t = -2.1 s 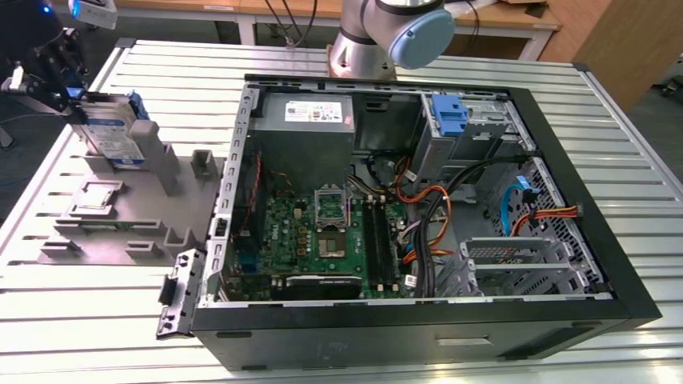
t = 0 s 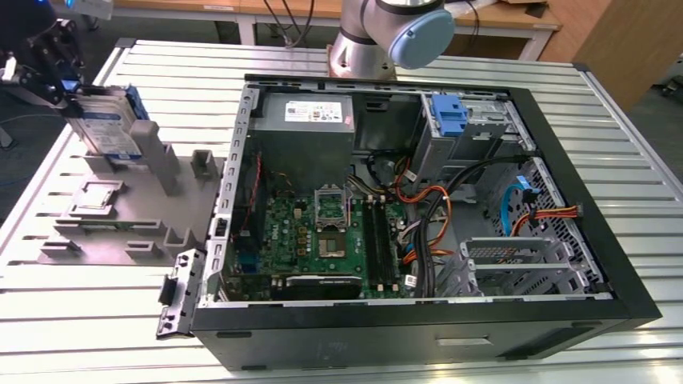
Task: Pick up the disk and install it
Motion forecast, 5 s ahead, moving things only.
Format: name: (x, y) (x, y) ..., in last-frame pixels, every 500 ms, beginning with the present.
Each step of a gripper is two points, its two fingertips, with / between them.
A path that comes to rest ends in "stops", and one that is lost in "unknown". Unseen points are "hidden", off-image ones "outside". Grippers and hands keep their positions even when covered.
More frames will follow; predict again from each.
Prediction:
hard disk in blue caddy: (111, 123) (110, 122) (110, 121) (108, 119) (107, 117) (106, 116) (106, 115) (105, 114) (104, 113) stops
black robot gripper: (76, 114)/(82, 100) (75, 114)/(82, 100) (74, 112)/(81, 99) (72, 109)/(78, 95) (70, 106)/(76, 92) (69, 105)/(75, 91) (68, 103)/(74, 90) (67, 102)/(73, 88) (66, 101)/(72, 87) stops

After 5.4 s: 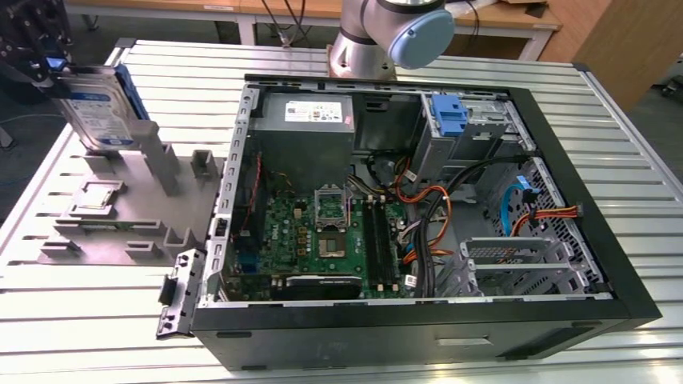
hard disk in blue caddy: (102, 107) (102, 104) (101, 102) (100, 100) (100, 99) (99, 98) (98, 97) stops
black robot gripper: (62, 95)/(68, 81) (60, 92)/(67, 78) (59, 89)/(65, 76) (58, 87)/(64, 74) (57, 86)/(63, 72) (56, 85)/(62, 71) (55, 84)/(61, 70) stops

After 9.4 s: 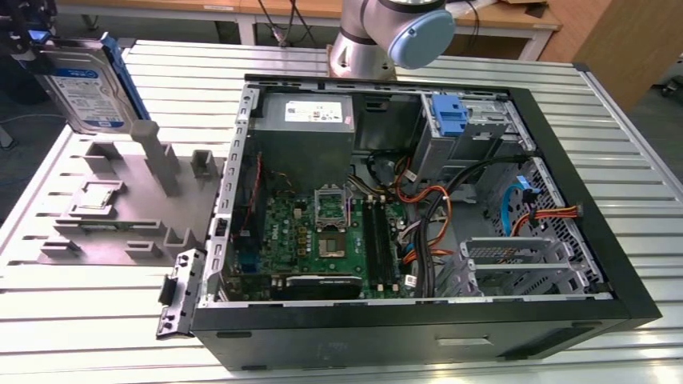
hard disk in blue caddy: (94, 85) (93, 84) (93, 82) (92, 80) (91, 78) (90, 76) (90, 74) (89, 72) stops
black robot gripper: (47, 70)/(53, 57) (46, 68)/(52, 55) (44, 66)/(51, 52) (43, 64)/(49, 50) (41, 62)/(48, 48) (40, 60)/(46, 46) (39, 58)/(45, 44) (38, 56)/(44, 42) (37, 54)/(43, 41) stops

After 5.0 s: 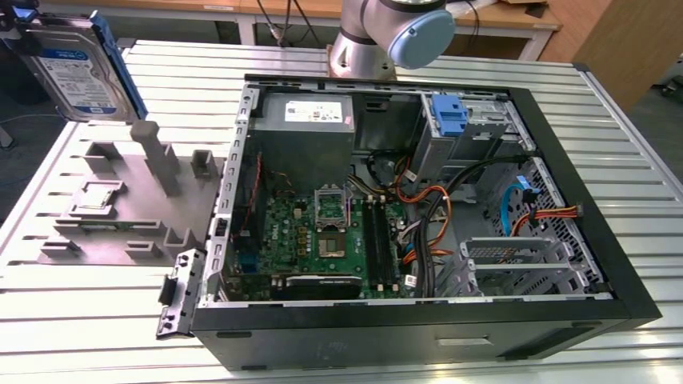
hard disk in blue caddy: (86, 68) (85, 67) (84, 65) (84, 63) (83, 62) (83, 61) (83, 60) stops
black robot gripper: (34, 51)/(41, 37) (33, 50)/(39, 36) (31, 47)/(38, 34) (30, 45)/(36, 31) (29, 44)/(35, 30) (28, 43)/(35, 29) (28, 42)/(34, 28) stops

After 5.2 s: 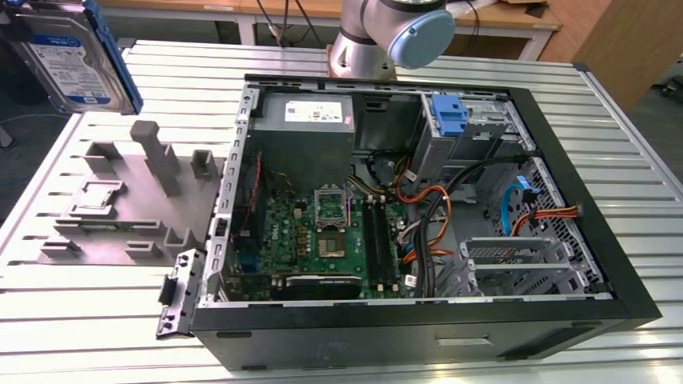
hard disk in blue caddy: (80, 55) (80, 55) (80, 54) (79, 53) (78, 52) (78, 51) (77, 50) (77, 49) (76, 48) (75, 46) (74, 43)
black robot gripper: (25, 37)/(31, 23) (24, 37)/(30, 23) (23, 36)/(29, 22) (22, 35)/(29, 21) (22, 34)/(28, 20) (21, 33)/(27, 19) (20, 32)/(26, 18) (19, 31)/(26, 17) (18, 29)/(24, 15) stops

